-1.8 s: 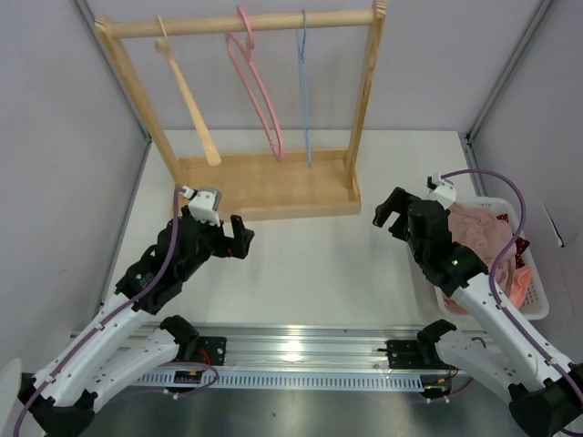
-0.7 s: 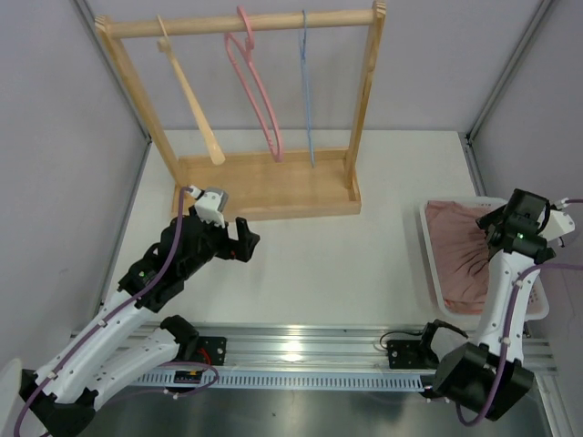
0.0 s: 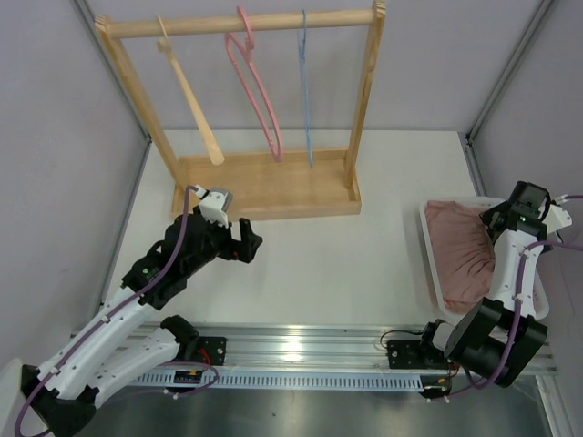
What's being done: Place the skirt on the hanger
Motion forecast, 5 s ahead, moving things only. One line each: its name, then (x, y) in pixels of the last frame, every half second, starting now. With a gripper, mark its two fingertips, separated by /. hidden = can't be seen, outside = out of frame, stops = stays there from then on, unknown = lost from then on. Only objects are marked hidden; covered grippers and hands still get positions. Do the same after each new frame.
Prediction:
dusty pink skirt: (469, 255) (452, 228) (435, 201) (341, 246) (307, 283) (305, 287) (305, 287) (305, 287) (304, 288) (303, 287) (310, 234)
robot's left gripper: (231, 229)/(260, 238) (231, 230)/(261, 239) (231, 230)/(260, 238) (229, 226)/(258, 234) (240, 247)/(267, 249) (269, 243)/(294, 243) (292, 242)/(314, 244) (297, 259)/(297, 259) (278, 272)/(278, 272) (272, 276)/(272, 276) (272, 193)/(272, 193)
robot's right gripper: (492, 225)/(508, 255) (499, 232)/(499, 232) (453, 151)/(453, 151) (344, 191)/(344, 191) (301, 268)/(328, 265) (333, 236)/(358, 241) (341, 239)/(364, 245) (334, 242)/(357, 246) (315, 237)/(335, 237) (317, 240)/(317, 240) (346, 175)/(346, 175)

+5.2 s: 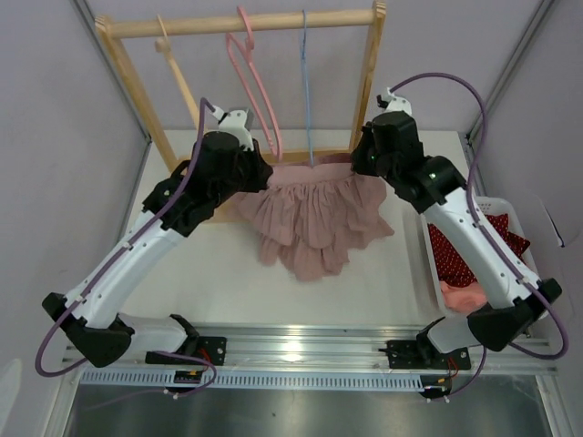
dusty pink skirt: (312, 211) (312, 248) (313, 270) stops
beige hanger: (188, 96) (188, 96) (188, 96) (188, 96) (188, 96) (188, 96) (188, 96) (192, 92) (192, 88) (186, 89) (196, 107)
robot's left gripper: (270, 170)/(270, 170) (263, 264)/(263, 264) (261, 273)/(271, 274) (252, 223)/(270, 226) (195, 148)/(223, 145) (170, 84)/(208, 71) (184, 93)/(215, 85) (194, 96)/(198, 95) (190, 90)/(195, 90) (184, 93)/(190, 92) (194, 117)/(199, 117)
robot's right gripper: (354, 155)/(354, 155) (347, 261)/(347, 261) (335, 284)/(343, 284) (330, 255)/(350, 258) (344, 239)/(365, 243) (344, 231)/(365, 235) (344, 229)/(365, 232) (342, 230)/(362, 233) stops

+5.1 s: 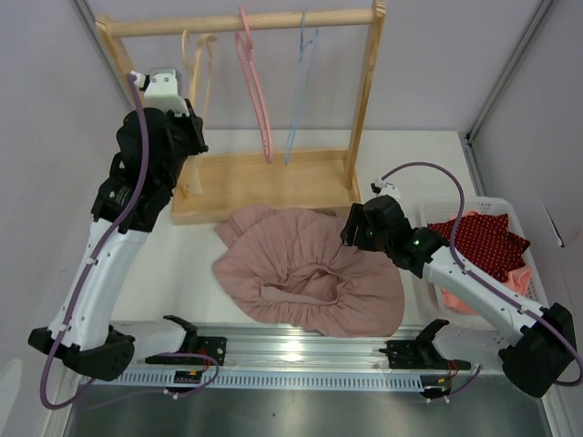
beige hanger: (197, 109) (198, 141) (238, 214) (254, 254) (259, 276) (261, 280) (265, 278) (255, 269) (255, 274) (257, 287) (259, 288)
robot's left gripper: (194, 119)/(200, 119) (191, 151)/(196, 151) (230, 225)/(233, 225) (236, 265)/(238, 267) (237, 284)/(239, 287) (241, 286)/(243, 289) (246, 285)/(248, 288) (238, 270)/(241, 273) (233, 281)/(236, 283) (232, 294)/(235, 296) (235, 296)/(238, 299)
robot's right gripper: (342, 234)/(362, 237) (343, 234)/(363, 237) (345, 251)/(364, 253) (338, 278)/(355, 278) (347, 277)/(349, 277) (348, 271)/(350, 272) (347, 267)/(349, 267) (339, 274)/(346, 274) (342, 280)/(350, 280) (345, 283)/(348, 283) (344, 280)/(345, 280)

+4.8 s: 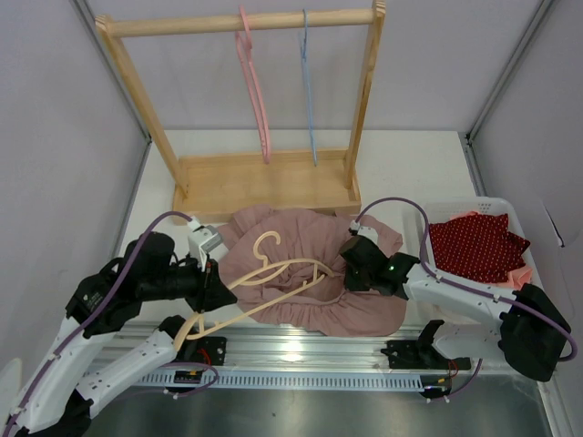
dusty pink skirt: (312, 270) (312, 270) (313, 270) (314, 270) (318, 271) (324, 272) (329, 273) (330, 273) (330, 273) (332, 273) (337, 274)
beige hanger: (257, 290) (262, 287) (280, 276) (297, 273) (313, 270) (325, 273) (334, 274) (337, 275) (337, 275) (339, 275) (343, 276)
robot's left gripper: (234, 296)/(237, 298) (240, 293)/(243, 295) (262, 276)/(264, 278) (276, 278)/(278, 280) (291, 274)/(293, 275) (305, 275)/(307, 277) (308, 277)/(310, 279) (310, 277)/(313, 279) (311, 277)/(313, 279) (309, 277)/(311, 279) (288, 267)/(301, 273)
robot's right gripper: (345, 282)/(346, 282) (342, 276)/(343, 276) (344, 269)/(344, 269) (340, 264)/(340, 264) (339, 269)/(339, 269) (333, 274)/(342, 272) (328, 266)/(344, 263) (322, 251)/(338, 248) (325, 247)/(338, 244) (336, 247)/(336, 247) (343, 247)/(343, 247)

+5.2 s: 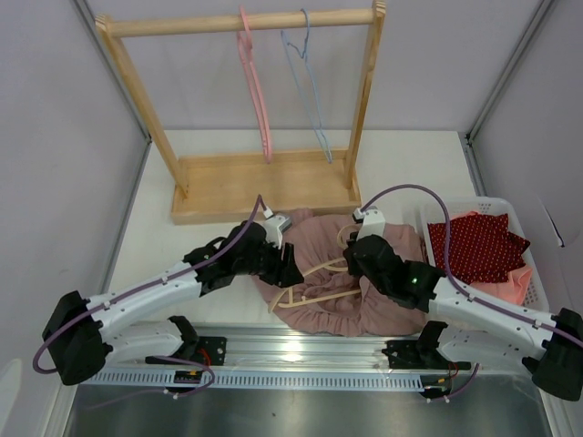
beige hanger: (345, 277) (347, 277) (349, 277) (350, 279) (351, 280) (351, 280) (351, 278) (350, 270) (349, 256) stops
robot's left gripper: (291, 274)/(303, 279) (295, 282)/(309, 288) (285, 260)/(299, 263) (296, 279)/(307, 282) (303, 292)/(313, 295) (301, 290)/(311, 292) (308, 293)/(311, 293) (298, 285)/(298, 285) (279, 279)/(279, 279) (274, 278)/(274, 278) (270, 275)/(270, 275)
robot's right gripper: (347, 251)/(347, 251) (350, 252)/(351, 251) (351, 253)/(351, 253) (352, 252)/(352, 252) (351, 253)/(352, 253) (352, 252)/(352, 252) (352, 252)/(352, 252) (351, 247)/(352, 247) (359, 232)/(359, 232) (364, 234)/(364, 234) (365, 233)/(366, 233)

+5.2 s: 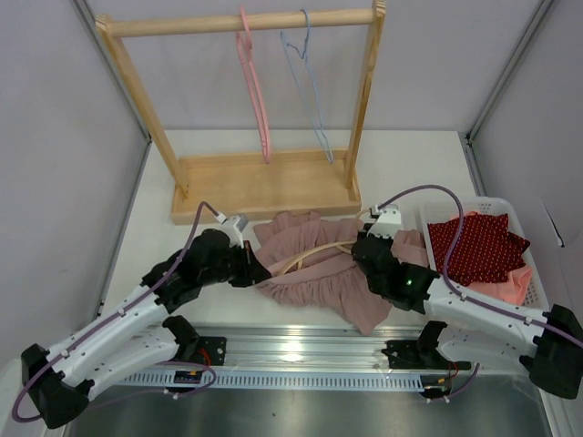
dusty pink skirt: (339, 267) (329, 270) (308, 271) (294, 273) (292, 277) (293, 275) (293, 277) (287, 281) (277, 287) (249, 262) (217, 233)
beige hanger: (350, 257) (341, 252) (325, 246) (315, 246) (313, 247) (319, 243) (318, 244) (310, 247) (298, 252) (256, 229) (210, 202)
robot's left gripper: (269, 274)/(269, 274) (284, 241)/(284, 241) (298, 234)/(298, 234) (296, 233)/(296, 233) (285, 225)/(301, 235) (285, 220)/(300, 235) (295, 238)/(307, 253) (293, 244)/(294, 246) (284, 243)/(287, 246) (242, 258)/(246, 259) (197, 208)/(202, 208)
robot's right gripper: (364, 234)/(364, 234) (351, 234)/(351, 234) (330, 215)/(331, 215) (306, 231)/(307, 231) (308, 227)/(308, 227) (316, 222)/(317, 222) (314, 223)/(314, 223) (306, 222)/(322, 218) (303, 222)/(330, 216) (328, 199)/(359, 197) (331, 198)/(361, 195)

